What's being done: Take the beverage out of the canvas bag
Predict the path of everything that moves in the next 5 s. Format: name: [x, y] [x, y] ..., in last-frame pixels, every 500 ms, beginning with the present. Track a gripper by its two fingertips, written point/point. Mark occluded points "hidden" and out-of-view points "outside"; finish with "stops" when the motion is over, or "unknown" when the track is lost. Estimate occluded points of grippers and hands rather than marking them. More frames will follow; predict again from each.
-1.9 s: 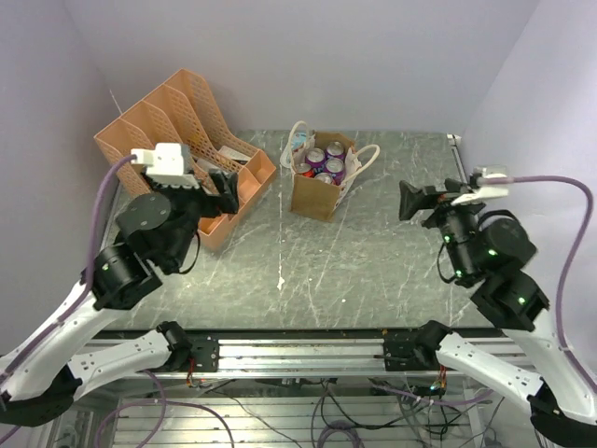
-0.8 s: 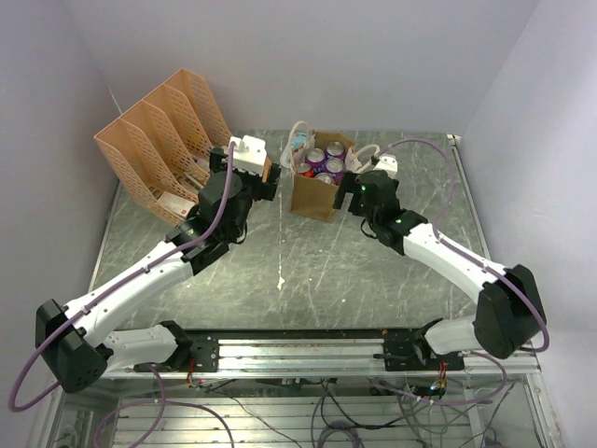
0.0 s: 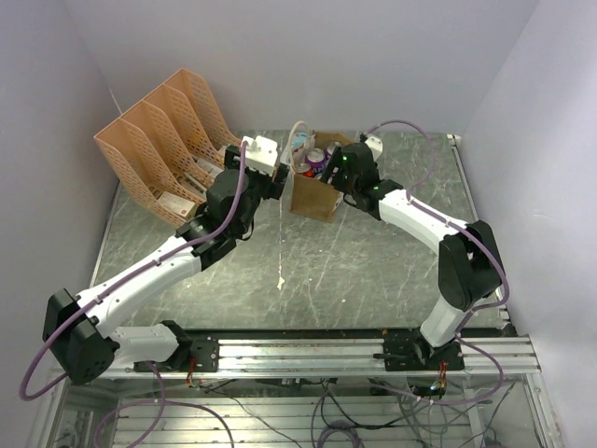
brown canvas bag: [321, 179] [321, 179] [317, 181] [308, 206] [298, 244] [297, 250] stops
purple soda can: [333, 173] [333, 173] [329, 175] [320, 200] [311, 239] [310, 247] stops
purple soda can: [335, 158] [335, 158] [334, 160] [326, 186] [318, 221] [317, 227] stops
purple soda can: [315, 163] [315, 163] [314, 164] [305, 188] [296, 224] [294, 231] stops
red cola can: [304, 176] [304, 176] [301, 175] [292, 200] [283, 239] [281, 246] [280, 247] [280, 247] [280, 248] [281, 249] hidden
red cola can: [323, 187] [323, 187] [317, 188] [308, 216] [299, 257] [298, 264] stops
robot's left gripper: [247, 153]/[280, 165] [250, 155]/[281, 167] [251, 156]/[282, 168] [249, 154]/[279, 166] [248, 154]/[277, 165] [252, 153]/[281, 165] [254, 150]/[284, 162] [257, 154]/[285, 165] [256, 155]/[285, 166] [275, 162]/[296, 171] [289, 248]/[311, 260]
robot's right gripper: [324, 173]/[344, 181] [330, 183]/[334, 185] [322, 191]/[325, 192] [309, 218]/[312, 218] [305, 268]/[307, 267] [303, 273]/[306, 273] [302, 269]/[315, 267] [308, 255]/[338, 250] [335, 247]/[352, 246] [345, 272]/[348, 272] [343, 272]/[344, 272]

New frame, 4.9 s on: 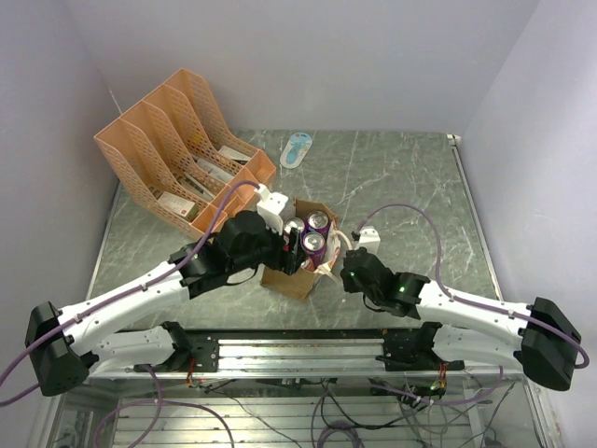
robot's left gripper: [285, 243]/[308, 256] [308, 250]/[330, 262] [301, 242]/[328, 255] [302, 240]/[328, 253] [303, 240]/[329, 253] [304, 239]/[326, 251] [302, 227]/[326, 240] [275, 219]/[301, 233] [211, 245]/[240, 251] [194, 257]/[221, 252] [187, 262]/[210, 251]

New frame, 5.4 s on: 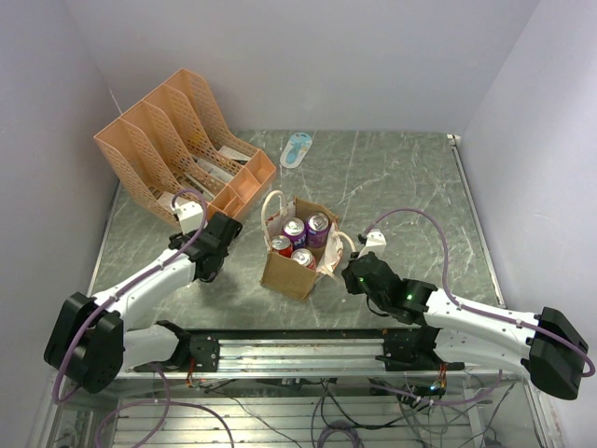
robot's left gripper: [187, 260]/[211, 249] [185, 261]/[215, 247] [191, 235]/[222, 222] [239, 232]/[267, 230] [291, 249]/[317, 260] [303, 233]/[329, 244] [311, 219]/[333, 236] [309, 217]/[327, 238] [306, 221]/[324, 242] [307, 221]/[324, 239] [303, 201]/[325, 217]

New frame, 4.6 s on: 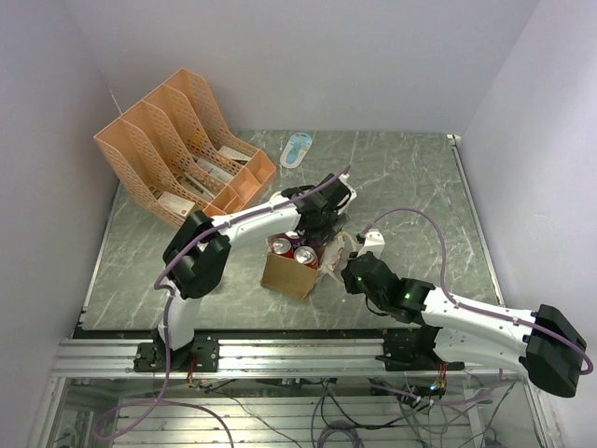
purple soda can: [316, 231] hidden [237, 245] hidden hidden hidden hidden hidden hidden hidden [231, 239]
robot's left gripper: [306, 221]/[324, 238] [298, 197]/[321, 213] [246, 222]/[272, 236] [209, 246]/[237, 250] [219, 247]/[246, 247] [223, 243]/[248, 242] [219, 238]/[243, 235] [219, 239]/[243, 235] [216, 240]/[244, 235] [216, 232]/[248, 225] [225, 236]/[256, 234]

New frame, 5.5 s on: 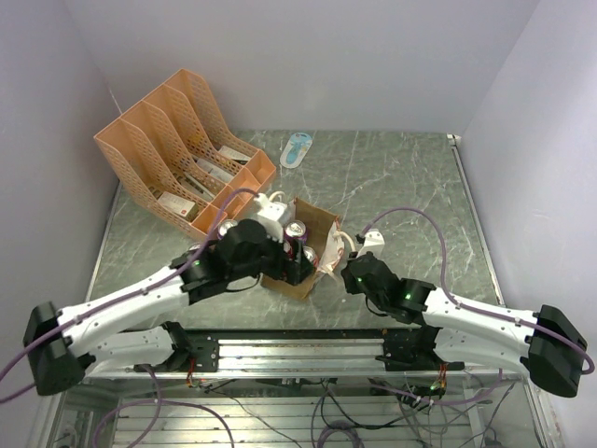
purple soda can: [296, 237] hidden hidden hidden hidden [299, 233] [298, 234] [288, 233] [252, 252] hidden hidden
robot's left gripper: [288, 255]/[313, 266] [298, 231]/[327, 242] [285, 227]/[316, 238] [281, 231]/[310, 240] [281, 229]/[308, 236] [287, 227]/[311, 234] [287, 219]/[313, 224] [274, 218]/[301, 223] [239, 230]/[267, 233] [191, 270]/[218, 261] [183, 285]/[205, 268]

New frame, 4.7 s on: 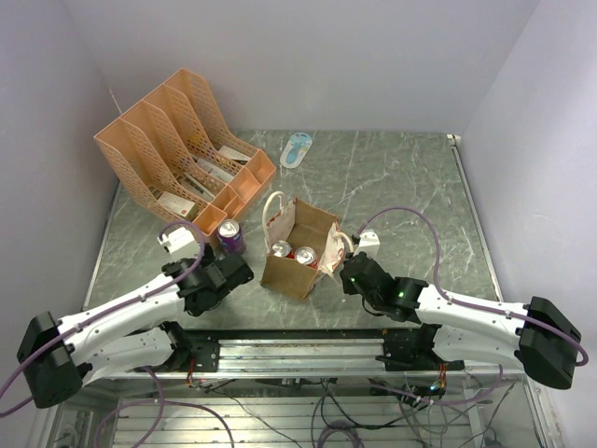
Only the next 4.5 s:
red cola can: [305, 262] [305, 262] [305, 262] [305, 262] [305, 262] [305, 262] [305, 262] hidden [308, 243] [308, 243]
robot's left gripper: [185, 280]/[209, 265] [180, 289]/[201, 270] [180, 291]/[200, 272] [179, 295]/[204, 271] [180, 278]/[204, 253] [223, 240]/[252, 234] [283, 244]/[310, 252] [288, 257]/[312, 263] [289, 272]/[310, 274] [290, 272]/[311, 274]
robot's right gripper: [341, 273]/[343, 273] [341, 273]/[343, 273] [341, 273]/[343, 273] [341, 273]/[343, 273] [341, 273]/[343, 273] [336, 275]/[347, 273] [330, 276]/[353, 272] [329, 277]/[355, 271] [321, 268]/[350, 264] [318, 260]/[349, 260]

